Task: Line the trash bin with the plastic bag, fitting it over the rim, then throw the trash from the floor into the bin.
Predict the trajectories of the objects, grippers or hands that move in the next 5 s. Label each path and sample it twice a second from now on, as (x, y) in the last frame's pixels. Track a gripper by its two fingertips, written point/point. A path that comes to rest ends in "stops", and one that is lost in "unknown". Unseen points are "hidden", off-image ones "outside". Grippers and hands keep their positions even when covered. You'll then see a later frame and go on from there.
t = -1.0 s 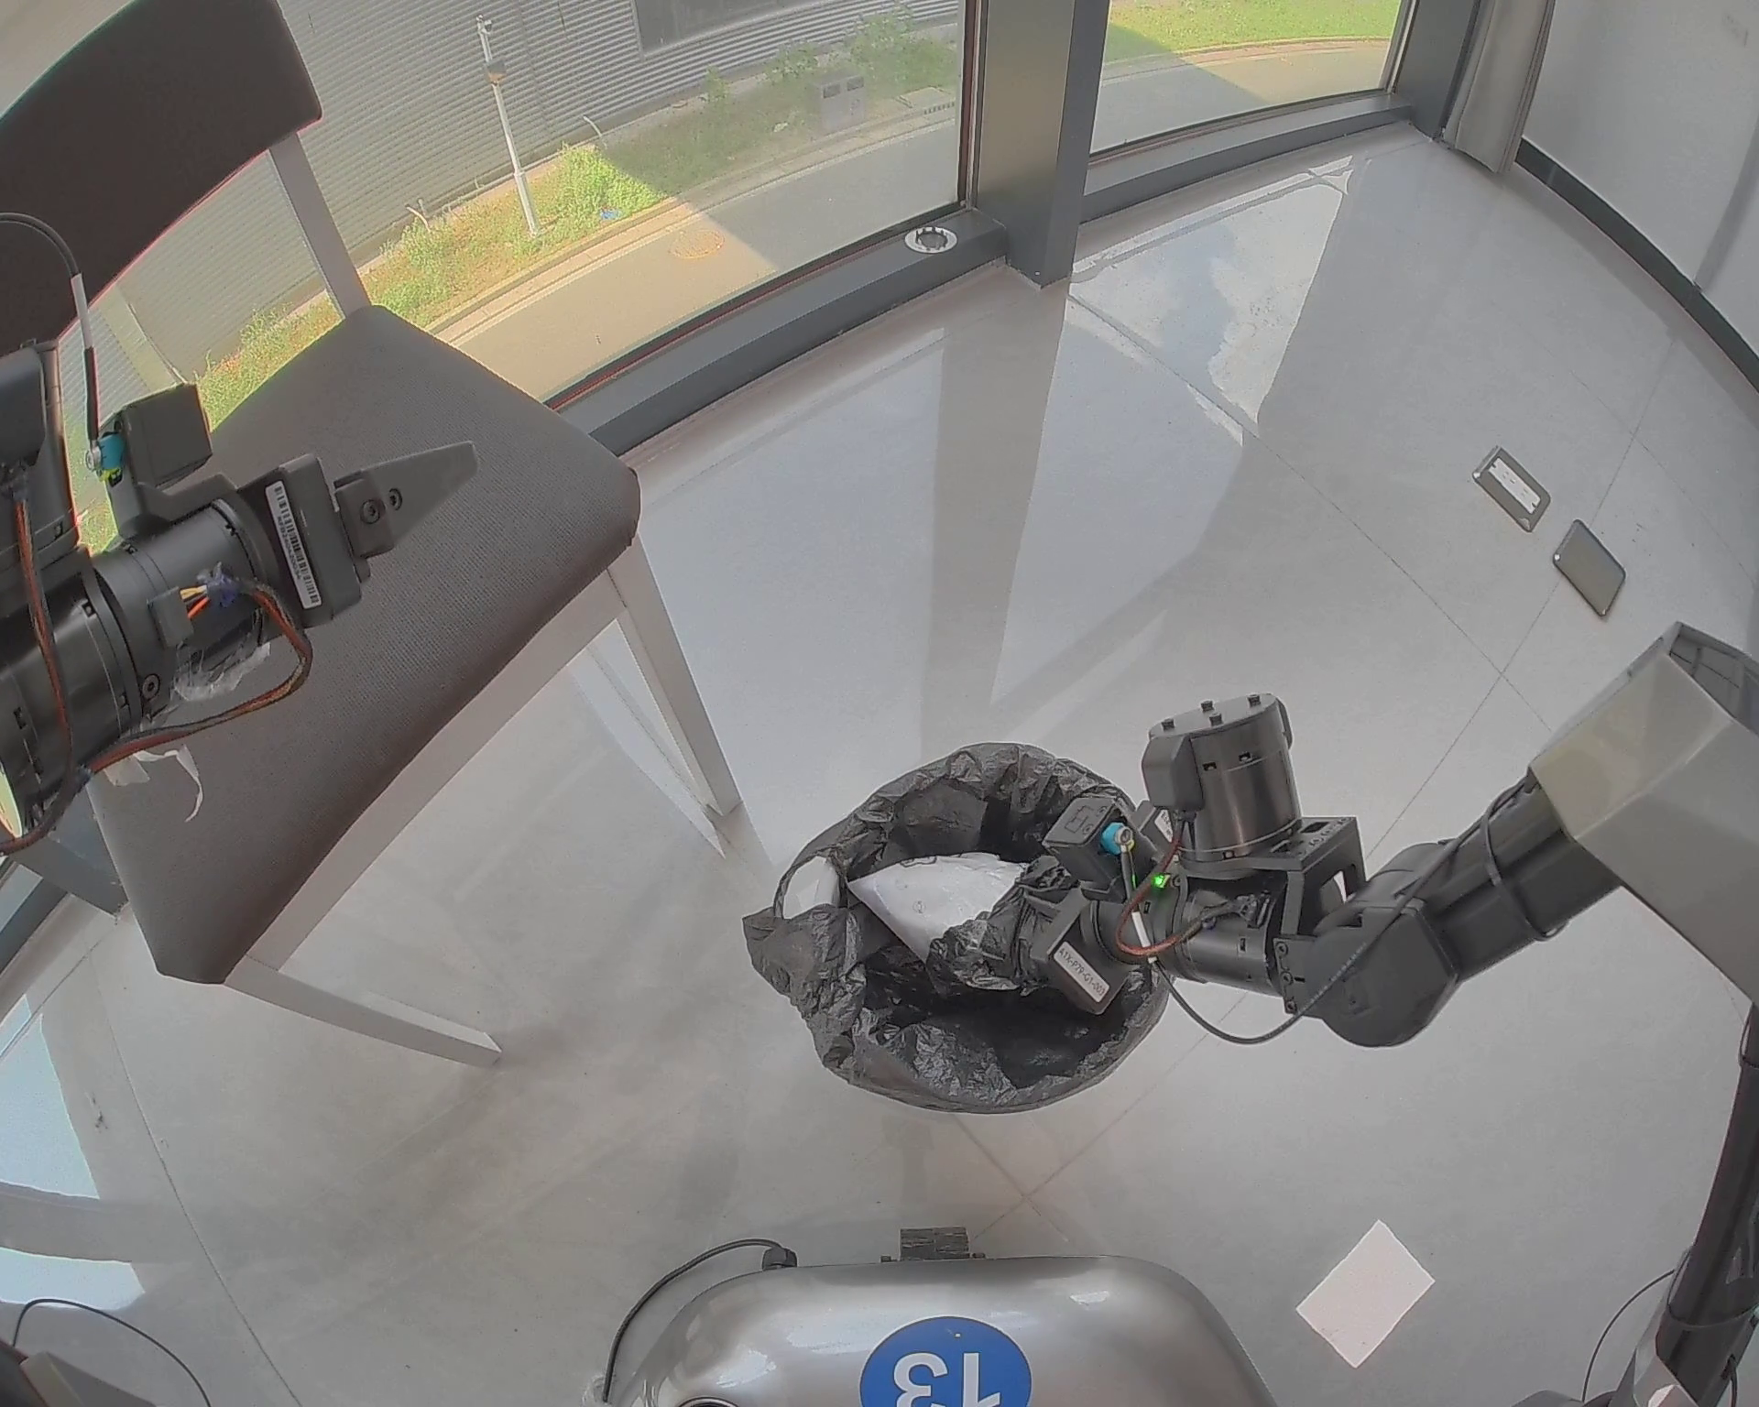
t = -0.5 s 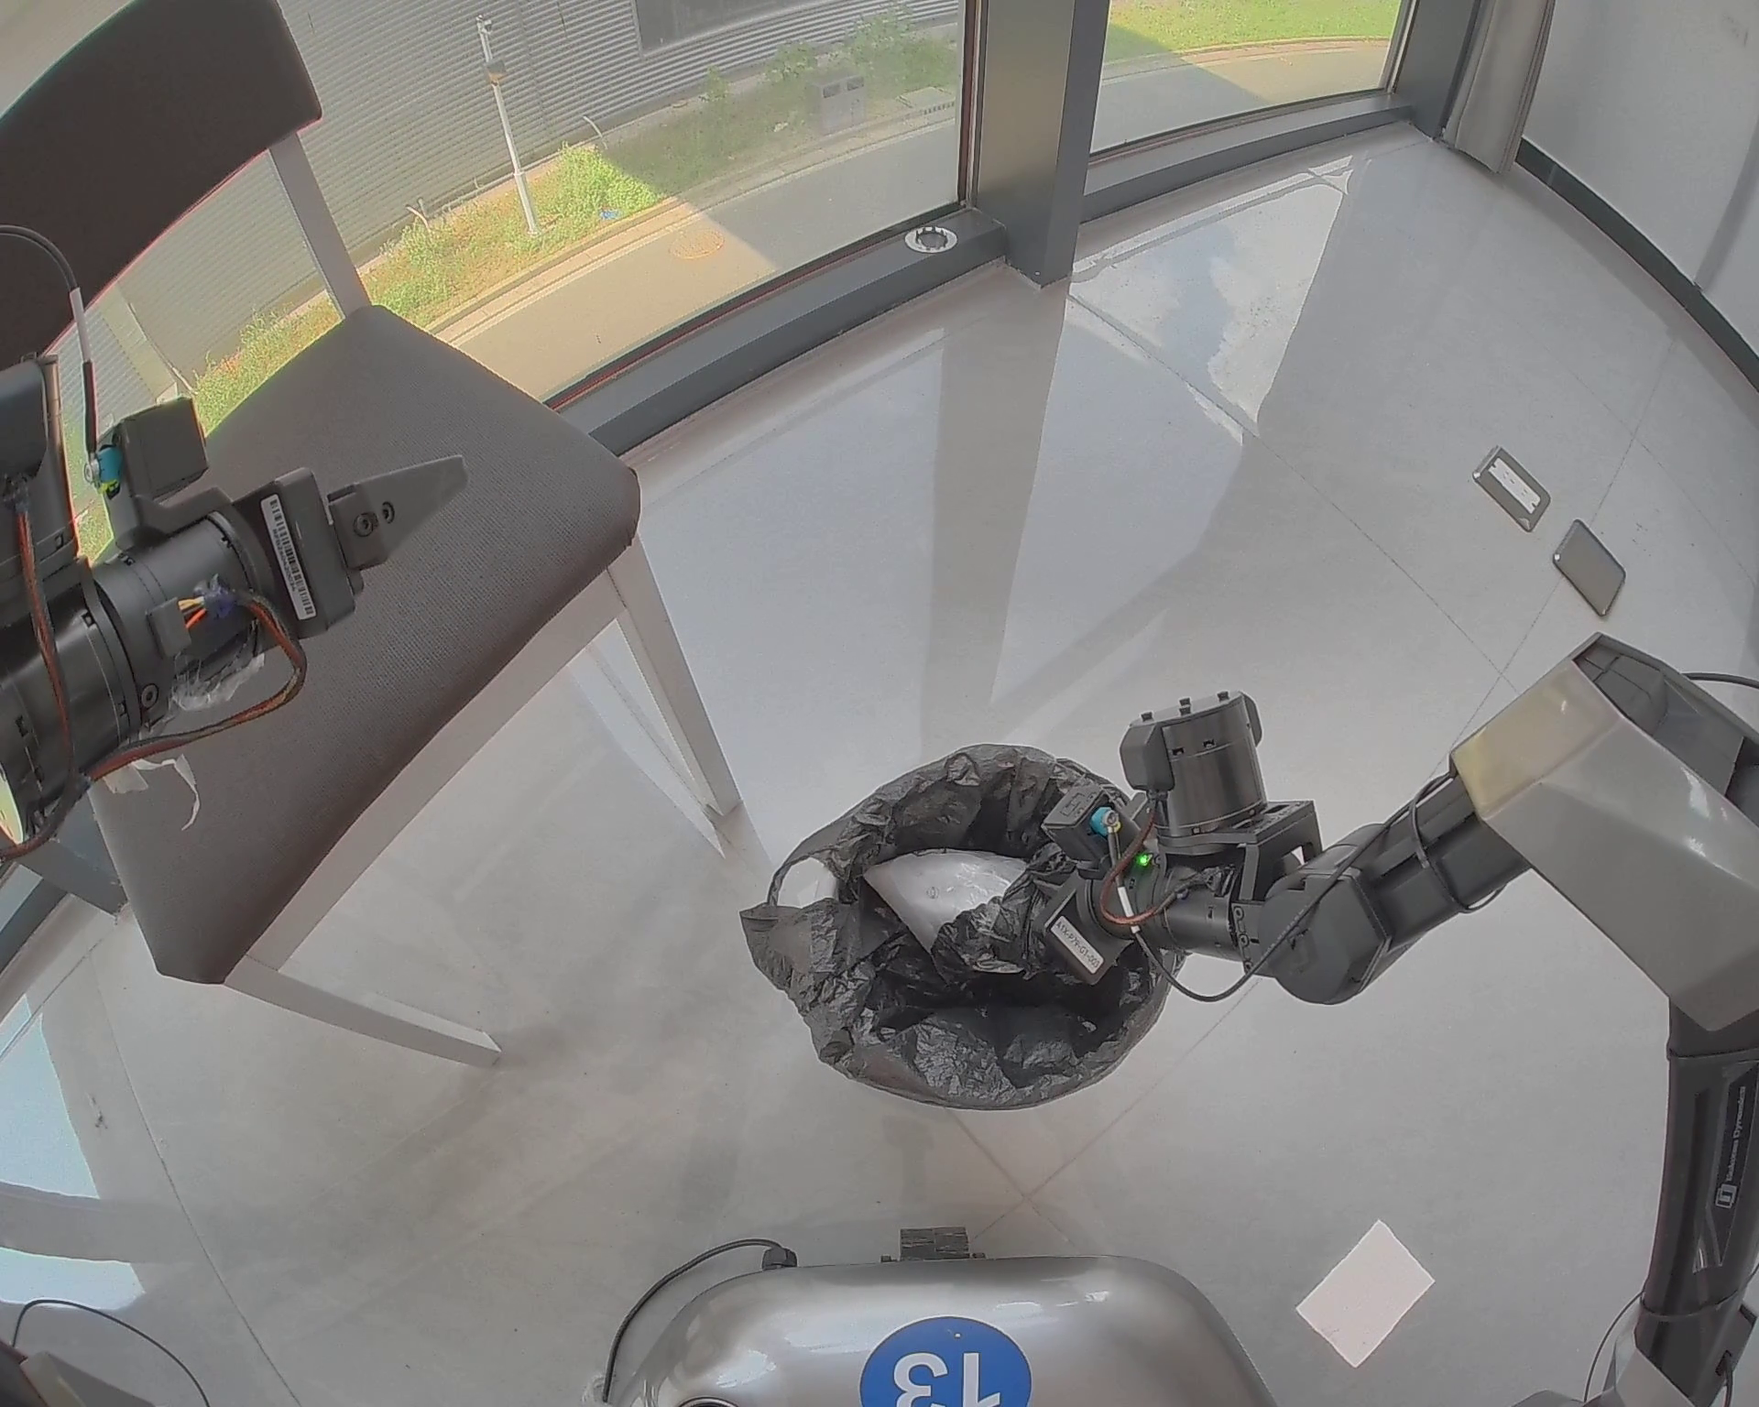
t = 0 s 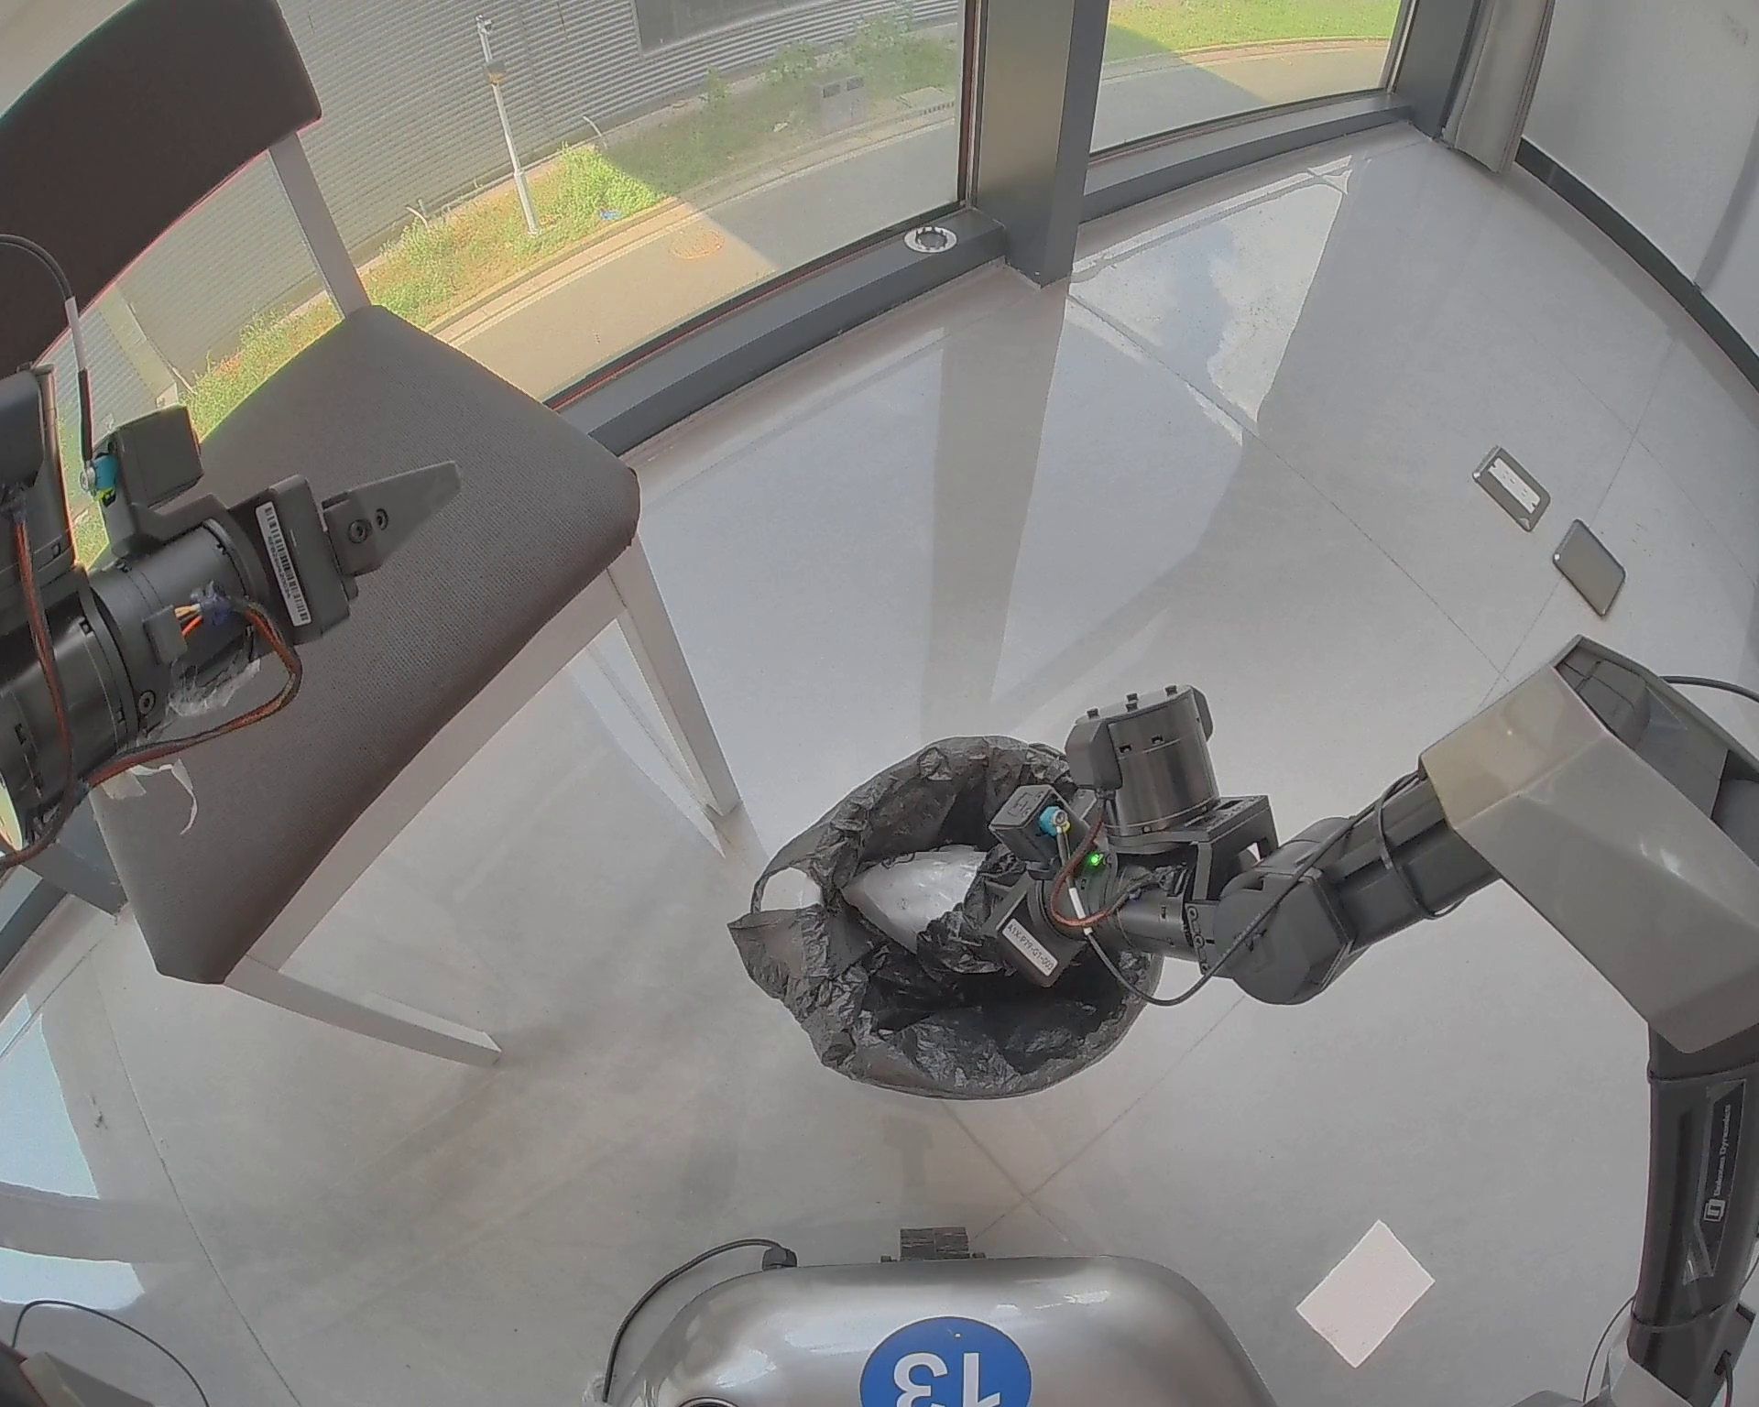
robot's left gripper: (317, 533)/(456, 487) (313, 535)/(452, 489) (305, 570)/(444, 531) (249, 705)/(389, 717) (7, 830)/(107, 879) outside outside outside outside outside/(50, 1241) (18, 1173)/(106, 1275)
robot's right gripper: (993, 880)/(998, 874) (955, 920)/(1040, 819) (1020, 802)/(1135, 697) (1347, 731)/(1480, 645) (1734, 871)/outside outside (1699, 1183)/outside (1630, 1231)/(1720, 1140) (1631, 1229)/(1721, 1140) (1652, 1196)/(1743, 1115) (1647, 1196)/(1740, 1117)

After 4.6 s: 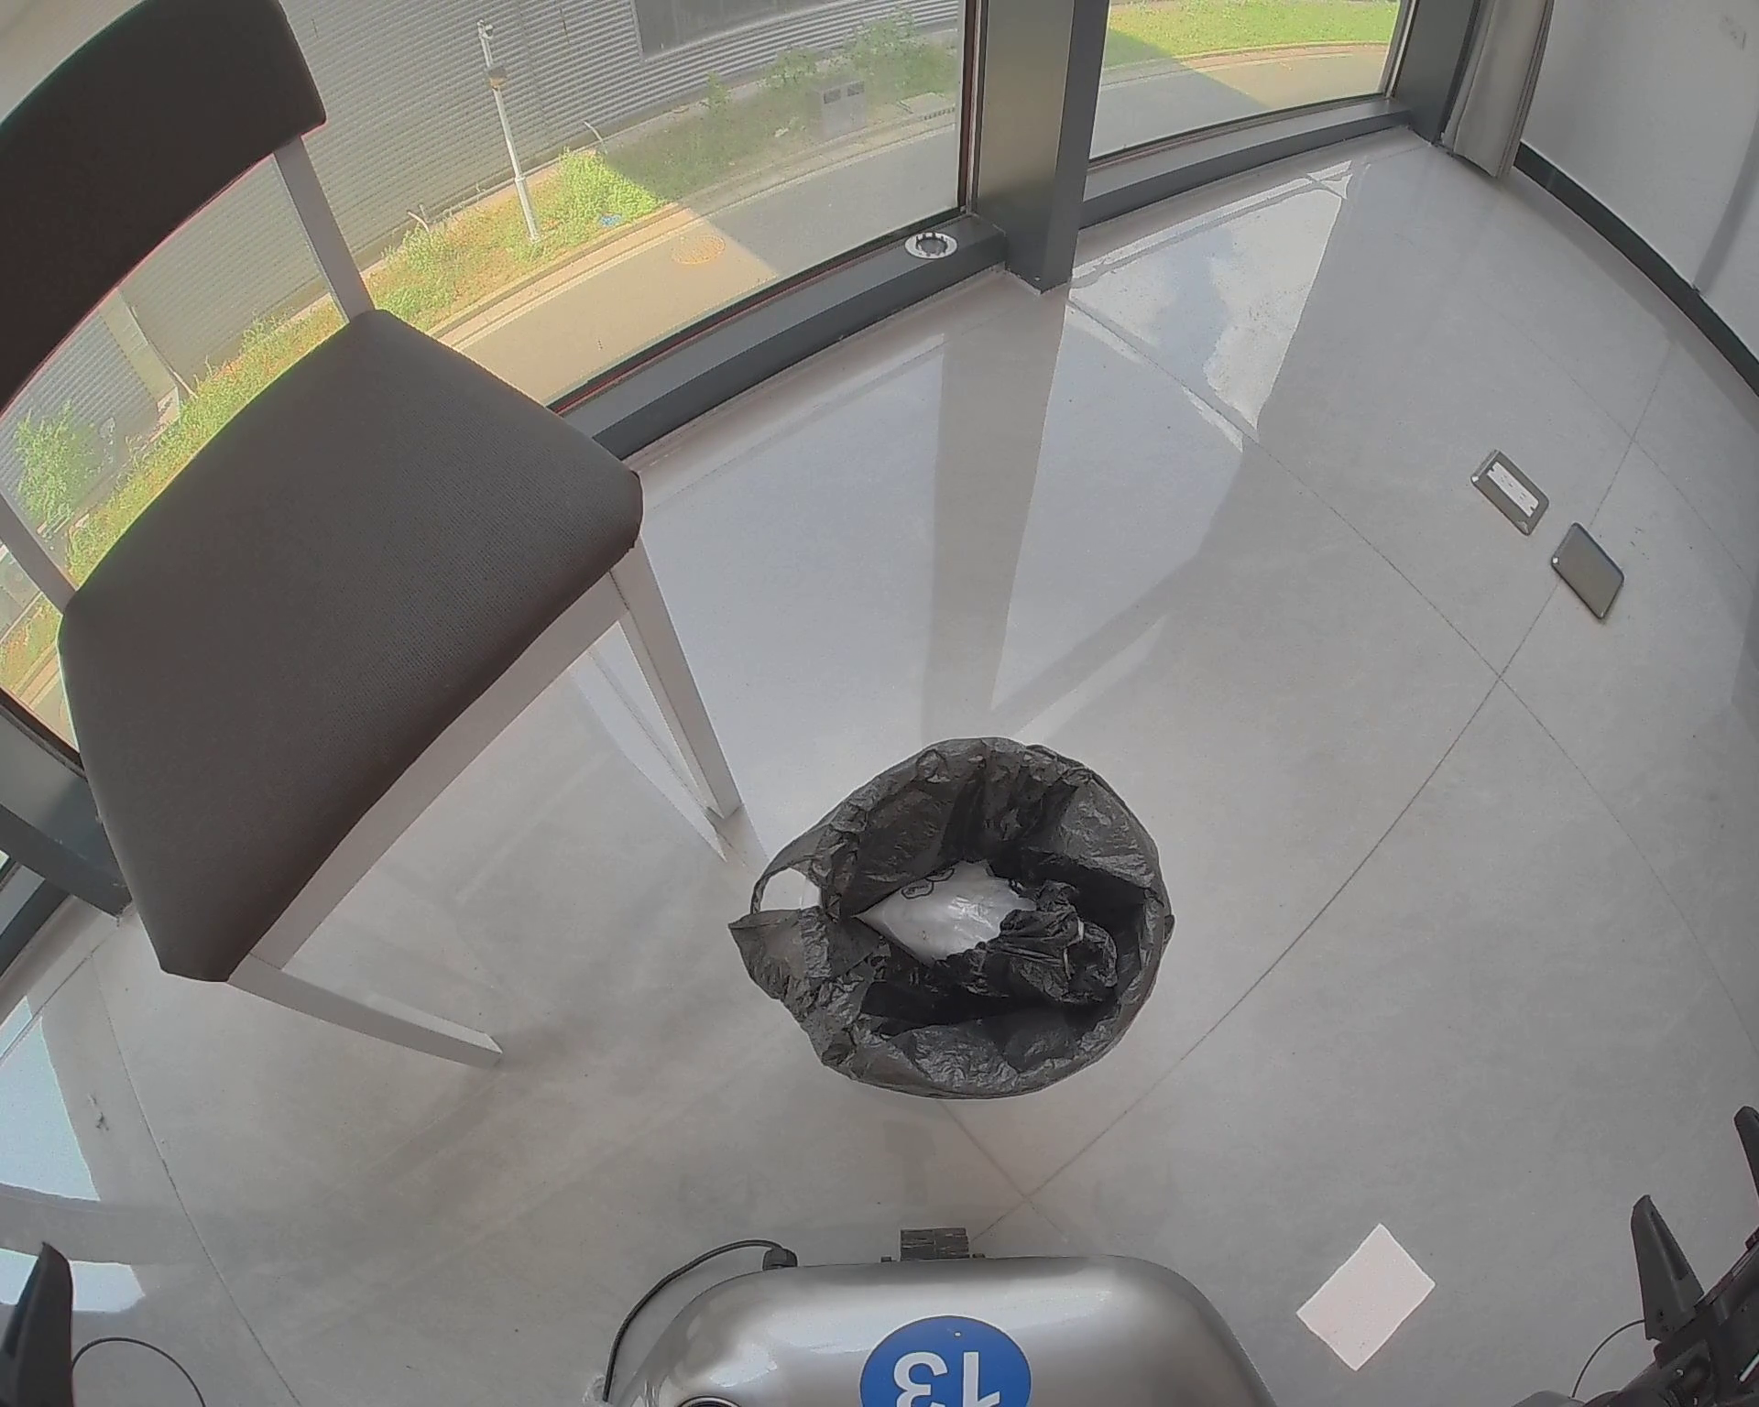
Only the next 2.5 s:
robot's left gripper: outside/(63, 1259) (25, 1146)/(122, 1250) (128, 1187)/(262, 1276) (88, 1183)/(210, 1227) (88, 1182)/(212, 1229) (91, 1179)/(217, 1244)

